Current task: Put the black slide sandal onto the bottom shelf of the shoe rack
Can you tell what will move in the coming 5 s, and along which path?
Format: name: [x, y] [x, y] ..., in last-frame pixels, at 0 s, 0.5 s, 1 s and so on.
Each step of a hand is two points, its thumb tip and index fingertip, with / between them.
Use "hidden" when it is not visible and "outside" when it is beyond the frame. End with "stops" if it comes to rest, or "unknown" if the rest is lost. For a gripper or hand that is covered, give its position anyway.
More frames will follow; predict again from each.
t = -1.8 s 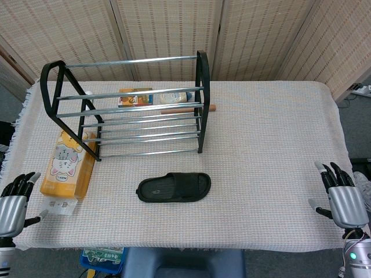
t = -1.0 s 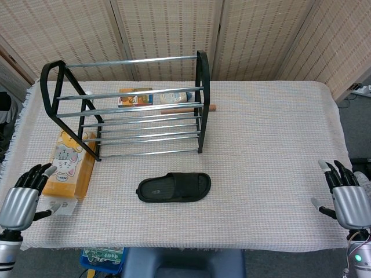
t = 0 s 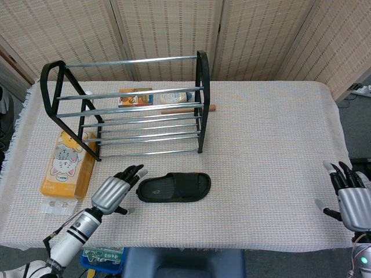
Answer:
black slide sandal: [174, 188] [174, 188] [174, 188] [174, 188] [175, 187] [177, 186] [174, 182] [165, 169] [159, 156] [157, 149] [155, 144]
left robot hand: [133, 210]/[147, 171] [139, 207]/[151, 170] [143, 206]/[155, 170] [148, 204]/[160, 170] [154, 202]/[165, 168] [159, 199]/[168, 171] [156, 196]/[163, 169] [150, 186]/[152, 159] [148, 174]/[144, 147] [148, 167]/[142, 141] [147, 162]/[138, 136]
right robot hand: [317, 200]/[324, 162] [316, 200]/[323, 162] [318, 201]/[327, 162] [321, 201]/[331, 163] [323, 202]/[333, 164] stops

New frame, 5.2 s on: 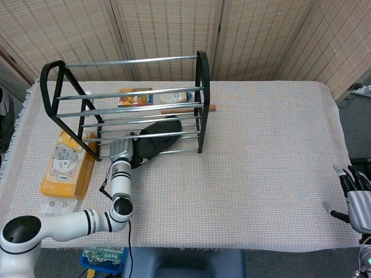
black slide sandal: [154, 142] [152, 141] [154, 142] [154, 142] [154, 142] [154, 142] [154, 142] [154, 142] [155, 141] [161, 138] [165, 136]
left robot hand: [147, 160]/[137, 134] [147, 158]/[133, 128] [154, 158]/[136, 129] [148, 165]/[140, 129] [145, 174]/[146, 141] [141, 190]/[147, 158] [128, 194]/[133, 161] [120, 194]/[123, 162] [127, 194]/[127, 163] [139, 195]/[142, 164] [151, 195]/[156, 163]

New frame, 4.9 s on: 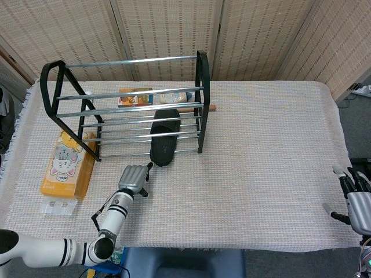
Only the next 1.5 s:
left robot hand: [149, 196]/[154, 163] [160, 194]/[165, 162] [158, 196]/[163, 162] [125, 194]/[128, 159]

